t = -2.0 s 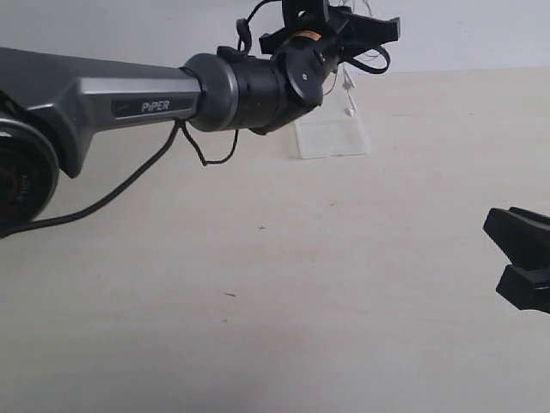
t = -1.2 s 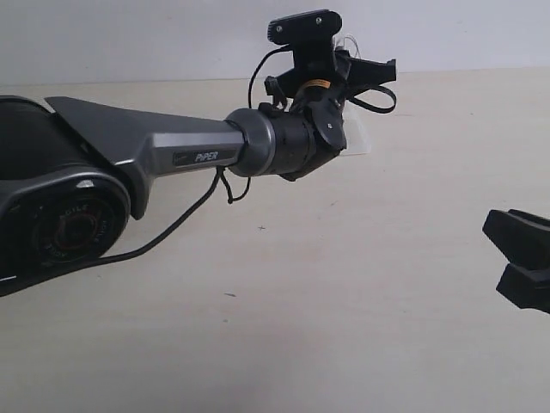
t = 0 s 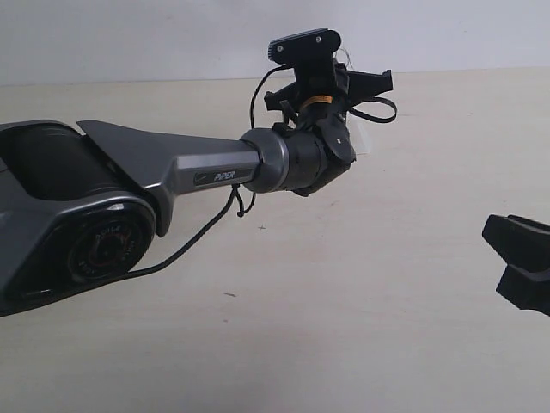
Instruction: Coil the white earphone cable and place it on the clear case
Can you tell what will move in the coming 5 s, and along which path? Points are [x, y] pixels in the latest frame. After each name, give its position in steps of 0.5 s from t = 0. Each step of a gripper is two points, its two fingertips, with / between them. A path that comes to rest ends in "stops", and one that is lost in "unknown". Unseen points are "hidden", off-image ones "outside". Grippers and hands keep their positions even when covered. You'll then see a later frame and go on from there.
white earphone cable: [339, 92] [339, 93] [337, 99] [336, 105] [334, 108] hidden hidden hidden hidden hidden hidden
left gripper: [327, 91]/[336, 90] [327, 92]/[335, 91] [326, 99]/[335, 98] [327, 108]/[336, 106] [326, 109]/[338, 105] [322, 104]/[349, 91] [318, 98]/[361, 76] [315, 88]/[365, 59] [314, 75]/[363, 44] [315, 72]/[367, 41] [319, 71]/[369, 41]
right gripper: [485, 226]/[507, 220] [484, 228]/[507, 222] [484, 230]/[507, 224] [484, 230]/[507, 224] [484, 230]/[507, 224] [483, 231]/[507, 225] [483, 232]/[506, 226] [483, 232]/[506, 227] [482, 231]/[505, 226] [461, 190]/[488, 183] [429, 163]/[446, 148]

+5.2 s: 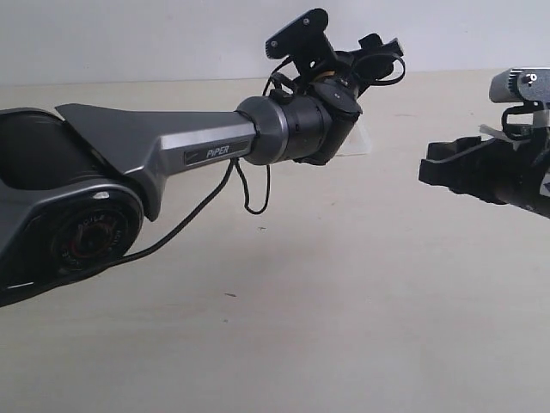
white earphone cable: hidden hidden hidden hidden [333, 122] [333, 123] [340, 129] [345, 131] [352, 125] [354, 121] [349, 126]
left gripper: [321, 71]/[370, 41] [338, 66]/[382, 41] [338, 62]/[376, 40] [338, 58]/[370, 39] [339, 56]/[367, 39] [337, 56]/[362, 35] [336, 56]/[361, 34] [337, 48]/[362, 34] [337, 34]/[357, 26] [334, 33]/[348, 22] [316, 47]/[333, 33]
right gripper: [420, 171]/[429, 152] [376, 178]/[383, 172] [364, 171]/[370, 166] [351, 164]/[357, 160] [336, 153]/[342, 148] [329, 143]/[335, 139] [319, 135]/[325, 130] [327, 103]/[333, 98] [340, 66]/[345, 60] [335, 63]/[339, 51] [312, 80]/[318, 59]

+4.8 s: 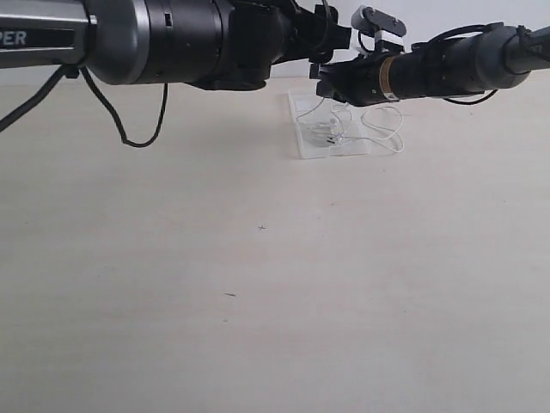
left gripper: [332, 47]/[346, 34] [294, 47]/[313, 30] [238, 45]/[258, 23] [153, 65]/[163, 42] [57, 100]/[50, 82] [3, 109]/[0, 102] outside outside outside outside outside
right gripper: [317, 90]/[320, 72] [305, 64]/[315, 38] [310, 54]/[318, 28] [371, 39]/[378, 19] [465, 11]/[473, 2] [459, 13]/[466, 3] stops

